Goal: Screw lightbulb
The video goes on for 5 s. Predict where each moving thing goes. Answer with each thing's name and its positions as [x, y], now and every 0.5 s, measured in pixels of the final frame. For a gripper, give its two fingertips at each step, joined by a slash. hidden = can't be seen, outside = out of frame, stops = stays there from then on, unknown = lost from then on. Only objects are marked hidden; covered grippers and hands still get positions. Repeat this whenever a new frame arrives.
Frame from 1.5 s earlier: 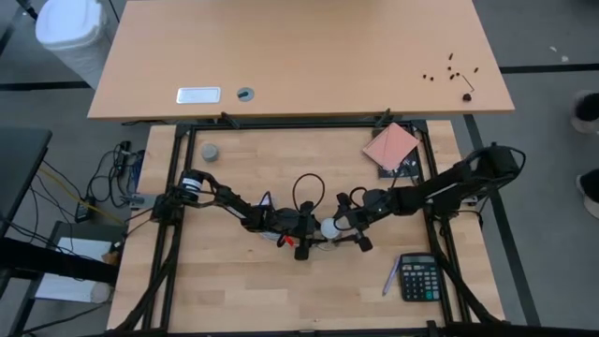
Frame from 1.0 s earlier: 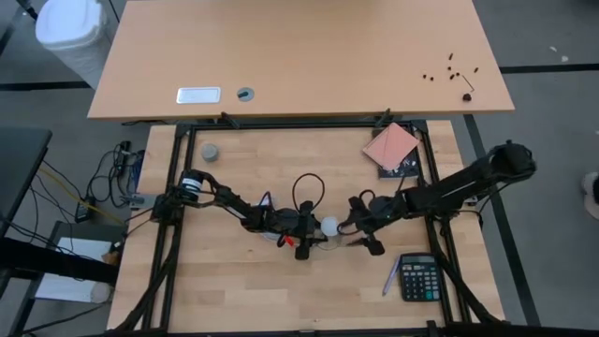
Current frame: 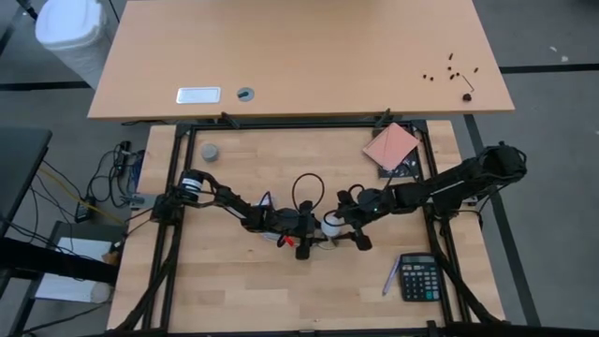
robot's right gripper: [333, 239]/[328, 223] [346, 251]/[339, 236] [336, 236]/[332, 220] [347, 257]/[340, 241] [337, 232]/[333, 216] [343, 247]/[339, 231] [335, 237]/[331, 220] [343, 251]/[338, 235] [337, 236]/[333, 220] [343, 251]/[338, 234] [349, 232]/[343, 215]

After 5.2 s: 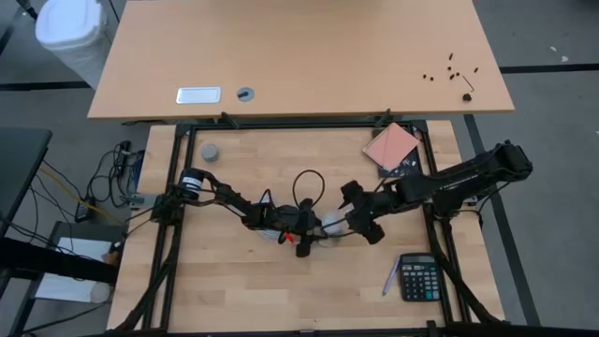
robot's left gripper: [326, 228]/[326, 238] [326, 235]/[324, 245] [326, 237]/[323, 248] [326, 237]/[323, 248] [327, 235]/[324, 246] [328, 231]/[326, 242] [328, 231]/[326, 241] [328, 229]/[327, 240] [327, 220]/[328, 230] [325, 214]/[328, 225] [322, 209]/[327, 219]
robot's right gripper: [349, 227]/[339, 209] [344, 232]/[330, 214] [340, 238]/[323, 223] [339, 243]/[321, 228] [335, 243]/[317, 229] [336, 244]/[318, 230] [335, 239]/[320, 228] [334, 240]/[322, 227] [332, 229]/[326, 212] [328, 222]/[328, 206] [323, 218]/[326, 202]

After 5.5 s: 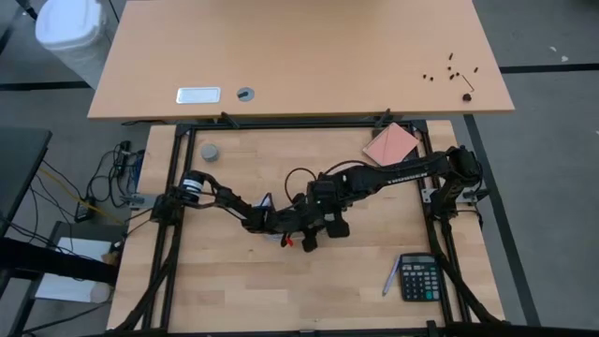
round white bulb socket: hidden [328, 240] [326, 246] [326, 247] [326, 247] hidden [329, 235] [330, 230] stops
robot's left gripper: [325, 215]/[328, 225] [327, 231]/[327, 241] [327, 236]/[324, 247] [327, 234]/[324, 245] [327, 233]/[325, 243] [328, 229]/[326, 240] [327, 225]/[328, 235] [324, 218]/[327, 228] [323, 214]/[327, 225] [324, 216]/[327, 227] [326, 222]/[328, 233]
robot's right gripper: [326, 226]/[323, 204] [340, 238]/[323, 219] [339, 238]/[317, 227] [337, 244]/[315, 234] [332, 245]/[316, 235] [334, 241]/[320, 230] [331, 236]/[321, 221] [324, 224]/[323, 207] [320, 217]/[326, 202] [319, 221]/[323, 201] [333, 233]/[320, 211]

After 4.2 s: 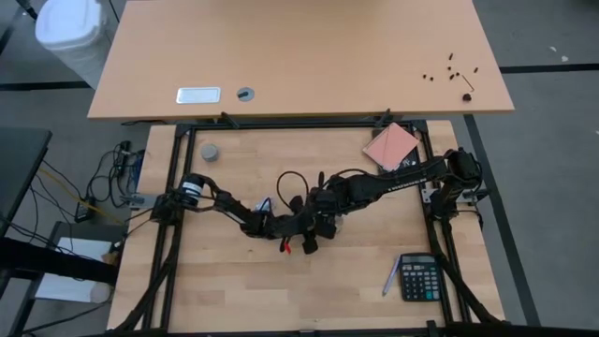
round white bulb socket: [332, 224] [332, 227] [331, 230] [330, 233] [330, 234] [331, 235] [331, 240] [331, 240] [331, 234] stops
robot's left gripper: [323, 215]/[327, 225] [324, 217]/[327, 228] [326, 223]/[328, 234] [327, 223]/[328, 234] [326, 223]/[328, 234] [327, 226]/[328, 237] [328, 231]/[328, 241] [327, 227]/[328, 237] stops
robot's right gripper: [319, 218]/[324, 202] [320, 223]/[323, 200] [339, 234]/[321, 218] [337, 233]/[324, 215] [352, 234]/[342, 215] [342, 235]/[337, 216] [339, 238]/[334, 219] [341, 244]/[336, 226] [346, 246]/[341, 229] stops

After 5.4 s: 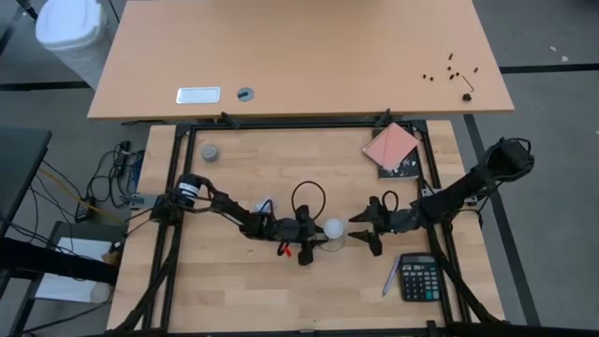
white light bulb: [333, 229] [328, 227] [325, 221] [325, 220] [325, 219] [324, 217] [324, 217] [324, 216] [325, 218] [324, 218] [325, 224]
round white bulb socket: [331, 241] [328, 238] [324, 232] [324, 231] [324, 230] [323, 228] [323, 228] [323, 227] [324, 229] [324, 229] [324, 235]
robot's left gripper: [324, 233]/[325, 242] [321, 229]/[323, 238] [317, 222]/[319, 232] [318, 220]/[321, 233] [322, 217]/[325, 229] [323, 217]/[326, 227] [323, 217]/[326, 227] [323, 217]/[326, 227] [323, 218]/[326, 228] stops
robot's right gripper: [348, 234]/[349, 220] [350, 237]/[352, 222] [335, 240]/[338, 225] [330, 232]/[335, 218] [329, 232]/[334, 218] [324, 227]/[330, 212] [321, 227]/[326, 213] [316, 222]/[321, 207] [315, 230]/[316, 211] stops

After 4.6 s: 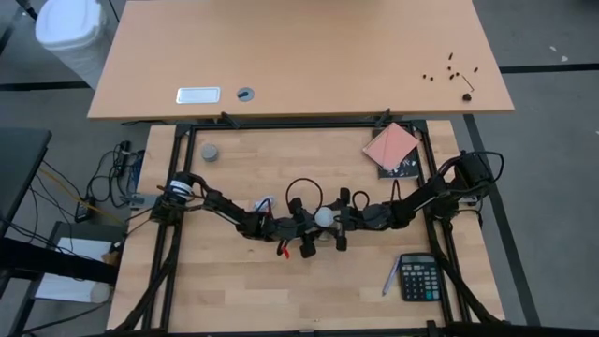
white light bulb: [324, 218] [325, 226] [327, 233] [328, 235] [328, 232] hidden hidden hidden hidden hidden hidden
round white bulb socket: [324, 229] [325, 237] [325, 244] [326, 245] [326, 242] hidden hidden hidden hidden hidden hidden
robot's left gripper: [322, 218]/[326, 228] [324, 223]/[326, 233] [325, 234]/[325, 245] [326, 234]/[326, 245] [325, 231]/[326, 242] [324, 225]/[326, 236] stops
robot's right gripper: [315, 224]/[317, 207] [315, 229]/[316, 214] [321, 245]/[316, 231] [323, 244]/[316, 230] [329, 241]/[327, 220] [327, 237]/[330, 217] [323, 238]/[329, 218] [325, 238]/[330, 218] [322, 235]/[325, 215] [325, 239]/[325, 216] [322, 241]/[323, 216]

